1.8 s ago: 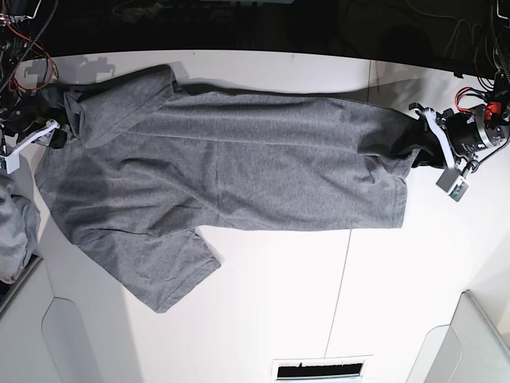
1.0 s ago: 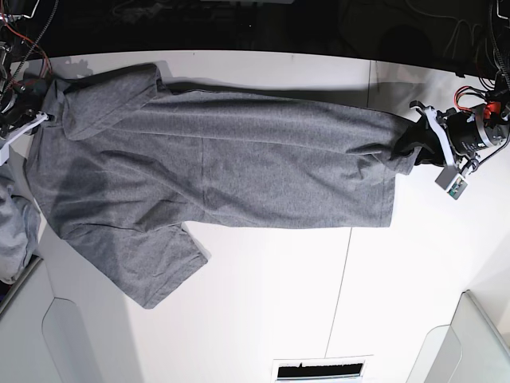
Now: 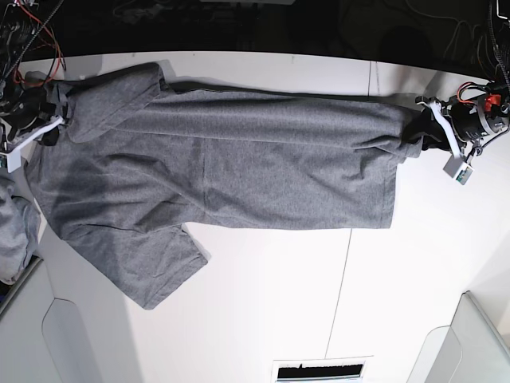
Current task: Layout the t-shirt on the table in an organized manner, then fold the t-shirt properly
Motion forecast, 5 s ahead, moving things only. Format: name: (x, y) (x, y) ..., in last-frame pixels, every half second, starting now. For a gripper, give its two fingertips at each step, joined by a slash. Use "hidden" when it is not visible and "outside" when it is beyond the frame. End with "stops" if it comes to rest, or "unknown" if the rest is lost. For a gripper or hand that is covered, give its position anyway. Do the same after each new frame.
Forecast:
grey t-shirt: (196, 168) (197, 168) (197, 167) (197, 167) (197, 167) (197, 163) (197, 158) (197, 154) stops
robot's left gripper: (407, 147)/(397, 141) (403, 135)/(394, 129) (406, 132)/(390, 123) (407, 135)/(387, 124) (398, 133)/(382, 124) (397, 121)/(396, 120) (401, 121)/(390, 115) (426, 150)/(410, 144) (434, 184)/(413, 176) (439, 205)/(418, 196) (422, 222)/(401, 216)
robot's right gripper: (52, 151)/(52, 151) (56, 120)/(56, 120) (16, 139)/(0, 132) (20, 101)/outside (48, 107)/(33, 100) (40, 90)/(38, 89) (42, 98)/(31, 93) (4, 136)/outside (42, 208)/(22, 202) (54, 222)/(35, 214) (58, 209)/(39, 202)

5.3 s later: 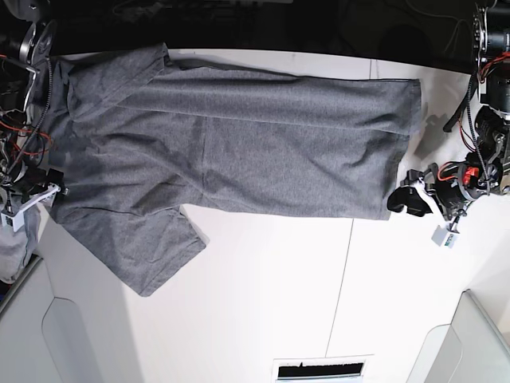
grey t-shirt: (198, 153) (198, 153) (198, 153) (198, 153) (198, 153) (201, 153) (212, 154) (223, 154) stops
robot's left gripper: (406, 216)/(385, 211) (385, 209)/(363, 201) (385, 208)/(362, 201) (403, 205)/(380, 198) (381, 203)/(363, 197) (364, 203)/(352, 198) (393, 195)/(391, 194) (390, 196)/(389, 196) (390, 197)/(388, 196) (386, 192)/(385, 192) (415, 201)/(414, 201)
robot's right gripper: (59, 205)/(40, 197) (59, 199)/(40, 191) (58, 201)/(39, 194) (60, 205)/(41, 197) (65, 205)/(47, 196) (66, 205)/(48, 197) (63, 219)/(44, 211) (66, 207)/(47, 199) (82, 210)/(64, 202) (77, 213)/(76, 213) (60, 212)/(59, 212)

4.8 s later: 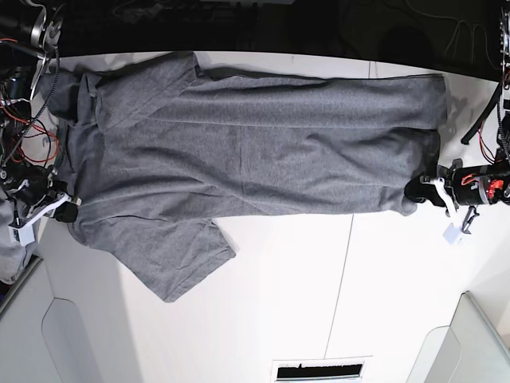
grey t-shirt: (226, 153) (223, 146) (220, 139) (222, 136) (222, 136) (222, 139) (226, 134) (225, 134) stops
robot's left gripper: (403, 192)/(402, 192) (413, 178)/(412, 178) (409, 164)/(408, 163) stops
robot's right gripper: (72, 223)/(71, 223) (55, 188)/(55, 188) (60, 188)/(41, 184) (75, 228)/(55, 221) (118, 221)/(98, 217) (115, 229)/(115, 229) (132, 168)/(131, 168) (139, 173)/(114, 179) (102, 244)/(78, 242) (141, 215)/(117, 220) (143, 215)/(142, 216)

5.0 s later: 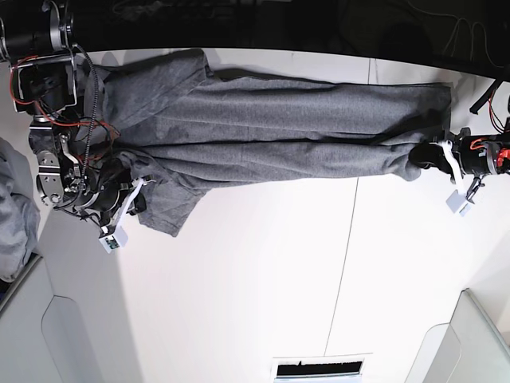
robot's left gripper: (409, 160)/(408, 160) (409, 160)/(408, 159) (410, 157)/(409, 157) (410, 157)/(409, 157) (410, 158)/(409, 157) (410, 159)/(409, 158) (414, 164)/(401, 157) (455, 169)/(444, 168) (442, 167)/(429, 165) (430, 164)/(430, 164) (436, 146)/(435, 146)
robot's right gripper: (143, 215)/(142, 216) (167, 255)/(166, 255) (189, 193)/(188, 193) (199, 139)/(198, 140) (200, 108)/(199, 109) (182, 149)/(159, 161) (137, 142)/(136, 142) (138, 153)/(138, 153) (184, 184)/(183, 184) (230, 157)/(230, 157) (239, 158)/(239, 158)

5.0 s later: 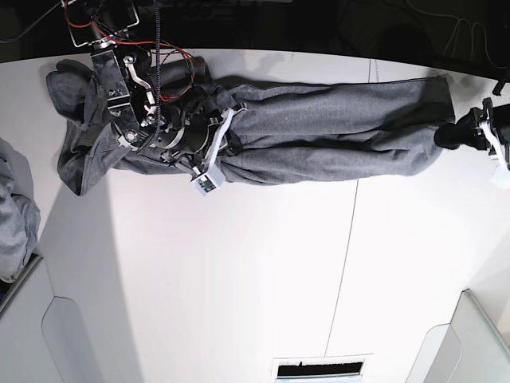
grey t-shirt: (232, 126) (228, 124) (226, 124) (224, 124) (221, 128) (216, 132) (214, 134) stops
robot's left gripper: (436, 146)/(435, 146) (423, 116)/(423, 116) (404, 104)/(404, 104) (398, 106)/(387, 102) (415, 117)/(404, 114) (451, 135)/(434, 132) (441, 143)/(421, 140) (433, 149)/(417, 154) (420, 146)/(403, 148) (422, 162)/(405, 164) (407, 155)/(386, 151)
robot's right gripper: (239, 158)/(239, 158) (240, 162)/(240, 162) (337, 206)/(337, 206) (343, 148)/(343, 148) (335, 148)/(335, 148) (313, 162)/(313, 163) (315, 161)/(314, 161) stops

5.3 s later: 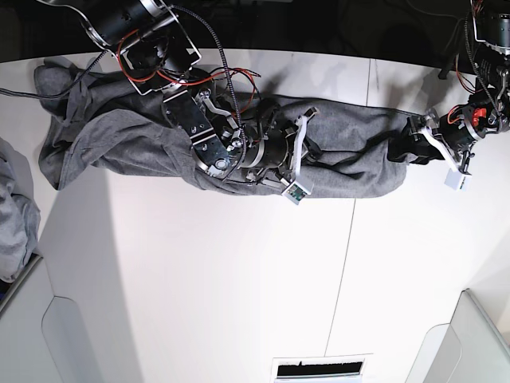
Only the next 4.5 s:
grey t-shirt: (213, 137) (214, 137) (215, 138) (214, 138) (221, 139) (235, 141) (241, 141) (222, 134) (218, 131) (218, 130)
robot's left gripper: (407, 158)/(384, 153) (417, 162)/(393, 156) (425, 164)/(400, 159) (402, 155)/(379, 149) (393, 150)/(389, 149) (438, 173)/(435, 172) (412, 190)/(409, 187) (301, 156)/(298, 153) (271, 147)/(256, 134) (252, 155)/(231, 133)
robot's right gripper: (314, 157)/(314, 157) (314, 157)/(314, 157) (314, 156)/(314, 156) (314, 156)/(314, 156) (317, 157)/(316, 157) (328, 181)/(328, 182) (257, 199)/(256, 200) (205, 193)/(204, 193) (136, 224)/(136, 224) (71, 167)/(59, 161)

